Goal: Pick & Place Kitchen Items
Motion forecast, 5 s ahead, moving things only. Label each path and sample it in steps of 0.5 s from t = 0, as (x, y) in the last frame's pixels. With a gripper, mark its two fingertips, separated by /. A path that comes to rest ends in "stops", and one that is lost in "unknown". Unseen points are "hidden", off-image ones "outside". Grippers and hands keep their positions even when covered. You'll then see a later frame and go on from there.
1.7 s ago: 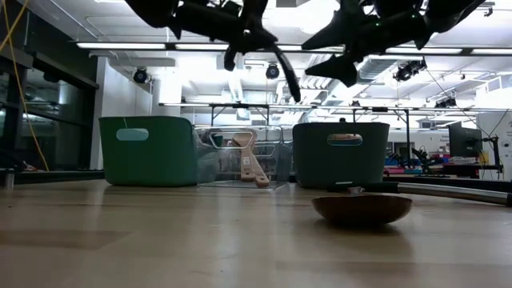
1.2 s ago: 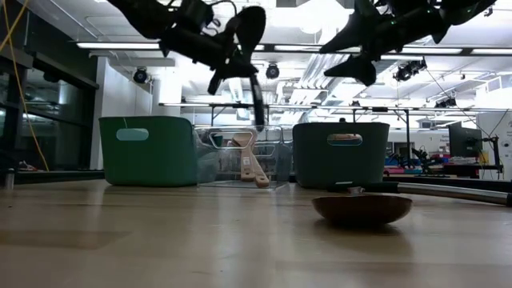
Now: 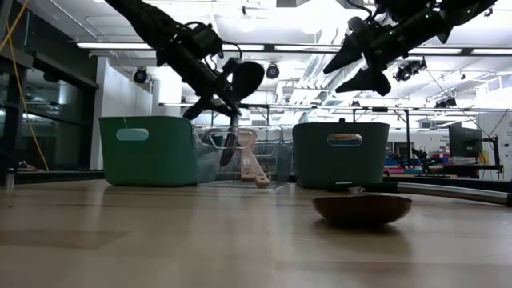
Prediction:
black serving spoon: (240, 108) (238, 117) (236, 126) (238, 133) (244, 142) (247, 144) (250, 145) stops
robot's left gripper: (238, 115)/(239, 114) (238, 130)/(239, 129) (232, 136)/(233, 135) (230, 141)/(231, 141) (235, 143)/(238, 142) (231, 141)/(244, 132) (235, 115)/(246, 103) (243, 103)/(255, 89) (248, 94)/(263, 79) (247, 74)/(264, 59) (246, 64)/(265, 47)
robot's right gripper: (324, 73)/(335, 91) (324, 73)/(336, 91) (324, 74)/(336, 91) (324, 74)/(336, 91) (325, 74)/(336, 92) (326, 75)/(336, 93) (325, 73)/(335, 92) (329, 75)/(337, 95) (330, 69)/(336, 92) (332, 64)/(336, 88) (366, 43)/(361, 68)

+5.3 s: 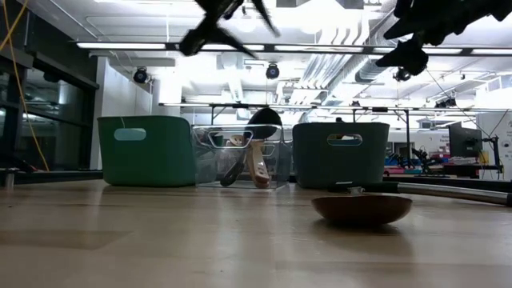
robot's left gripper: (257, 61)/(275, 43) (285, 67)/(304, 45) (315, 66)/(334, 47) (295, 78)/(317, 62) (300, 101)/(323, 86) (314, 106)/(338, 90) (254, 53)/(274, 41) (220, 27)/(235, 19) (204, 39)/(215, 30) (193, 22)/(198, 3) (193, 25)/(198, 6)
robot's right gripper: (383, 38)/(376, 64) (402, 41)/(392, 67) (406, 41)/(396, 67) (410, 51)/(401, 75) (409, 55)/(403, 78) (419, 42)/(408, 71) (422, 71)/(414, 98) (416, 128)/(421, 136) (402, 168)/(412, 170) (407, 199)/(420, 198) (413, 207)/(421, 204)

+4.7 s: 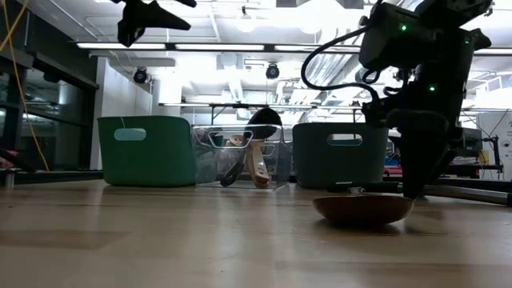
black slotted spatula: (452, 192) (453, 188) (454, 184) (452, 173) (439, 133) (425, 93) (410, 62) (394, 44) (380, 40) (365, 35) (359, 35)
robot's left gripper: (192, 25)/(197, 6) (193, 25)/(198, 6) (193, 25)/(198, 6) (193, 25)/(198, 6) (193, 25)/(198, 6) (196, 20)/(201, 1) (228, 6)/outside (261, 8)/outside (290, 7)/outside (301, 23)/outside (312, 17)/outside
robot's right gripper: (411, 206)/(422, 203) (415, 206)/(421, 205) (421, 207)/(424, 206) (414, 182)/(417, 183) (397, 138)/(400, 142) (358, 71)/(359, 77) (319, 12)/(319, 20) outside/(319, 6) outside outside outside

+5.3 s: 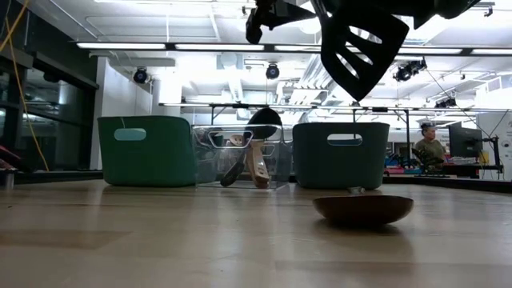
black slotted spatula: (356, 37) (351, 42) (347, 47) (329, 55) (292, 68) (256, 82) (233, 96) (230, 113) (232, 127) (236, 138) (233, 141)
robot's left gripper: (315, 15)/outside (321, 6)/outside (320, 7)/(324, 1) (299, 28)/(303, 23) (259, 61)/(263, 58) (251, 68)/(255, 65) (232, 79)/(236, 77) (231, 97)/(236, 96) (236, 108)/(240, 106) (237, 118)/(241, 117) (235, 120)/(239, 119)
robot's right gripper: outside outside outside outside outside/(325, 14) (330, 3)/(326, 36) (325, 14)/(326, 43) (326, 19)/(327, 47) stops

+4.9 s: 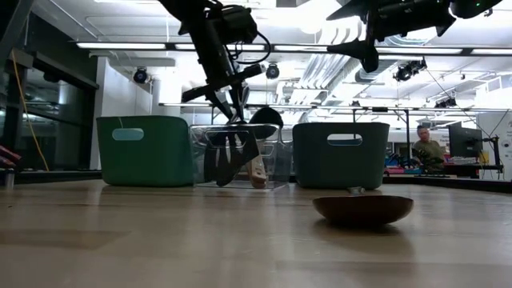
black slotted spatula: (233, 141) (233, 142) (231, 152) (230, 158) stops
robot's left gripper: (235, 120)/(239, 119) (235, 122)/(240, 121) (234, 135)/(244, 132) (237, 120)/(249, 117) (249, 86)/(260, 82) (275, 53)/(284, 47) (286, 55)/(295, 45) (266, 46)/(274, 34) (265, 27)/(274, 13) (241, 11)/outside outside
robot's right gripper: (325, 21)/(327, 49) (325, 21)/(327, 49) (325, 21)/(327, 49) (326, 21)/(327, 49) (327, 18)/(326, 46) (330, 17)/(327, 45) (333, 18)/(328, 45) (336, 4)/(324, 31) (384, 30)/(346, 40) (427, 112)/(367, 112) (398, 155)/(335, 150)

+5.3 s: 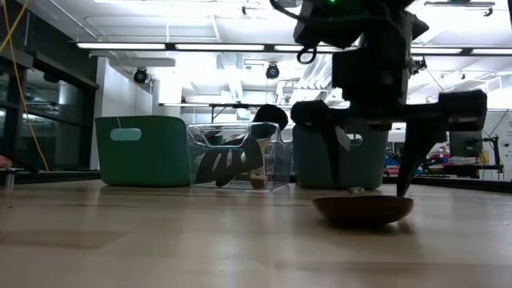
brown wooden spoon: (362, 206) (362, 206) (362, 206) (348, 183) (330, 154) (317, 104) (304, 50) (293, 7) (285, 10) (277, 12) (271, 13)
robot's left gripper: outside outside outside outside outside outside (237, 4)/outside (263, 35)/(282, 19) (274, 39)/(288, 23) (276, 35)/(287, 18) (278, 31)/(288, 12)
robot's right gripper: (394, 193)/(339, 186) (369, 191)/(330, 185) (375, 209)/(341, 204) (369, 209)/(360, 208) (380, 186)/(372, 186) (353, 86)/(348, 88) (333, 56)/(332, 57) (307, 24)/(307, 26) (294, 36)/(294, 38) (291, 33)/(291, 36) (281, 31)/(281, 34)

